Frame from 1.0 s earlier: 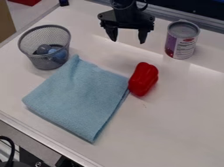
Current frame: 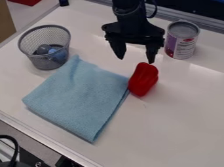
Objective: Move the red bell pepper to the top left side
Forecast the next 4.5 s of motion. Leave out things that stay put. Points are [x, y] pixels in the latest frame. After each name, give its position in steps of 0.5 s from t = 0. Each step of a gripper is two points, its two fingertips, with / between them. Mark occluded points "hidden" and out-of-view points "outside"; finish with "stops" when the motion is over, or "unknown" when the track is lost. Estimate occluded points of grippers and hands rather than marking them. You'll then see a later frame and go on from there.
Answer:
red bell pepper: [143, 79] [143, 79] [143, 79] [142, 79] [149, 74] [136, 50] [119, 35] [110, 34] [107, 33] [104, 33]
black robot gripper: [121, 59]/[151, 63] [124, 65]/[153, 70] [126, 71]/[155, 77] [128, 76]/[156, 83] [137, 75]/[163, 80] [123, 53]/[148, 52] [108, 41]/[130, 35] [99, 39]/[118, 31] [94, 36]/[113, 28] [90, 34]/[110, 26]

